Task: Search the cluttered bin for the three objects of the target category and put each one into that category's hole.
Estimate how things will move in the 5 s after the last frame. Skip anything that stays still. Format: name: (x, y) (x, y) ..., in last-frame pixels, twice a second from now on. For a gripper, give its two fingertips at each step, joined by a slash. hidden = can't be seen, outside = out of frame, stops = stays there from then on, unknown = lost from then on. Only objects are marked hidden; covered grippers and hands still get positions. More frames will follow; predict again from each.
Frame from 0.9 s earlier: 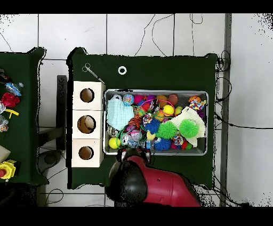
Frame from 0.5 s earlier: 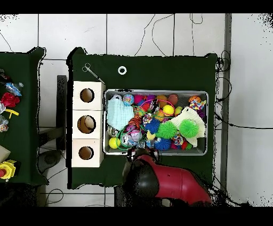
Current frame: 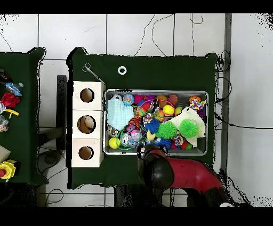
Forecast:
gripper: (146, 144)/(156, 143) (144, 131)/(153, 130) (138, 120)/(147, 118) (141, 115)/(150, 113) (139, 112)/(148, 110) (134, 113)/(142, 111) (133, 114)/(142, 112) (135, 115)/(144, 114) (137, 119)/(145, 118) (132, 126)/(140, 123) (130, 129)/(138, 127)

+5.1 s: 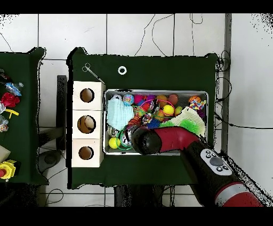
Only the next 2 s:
gripper: (130, 130)/(138, 127) (133, 130)/(140, 127) (135, 128)/(143, 125) stops

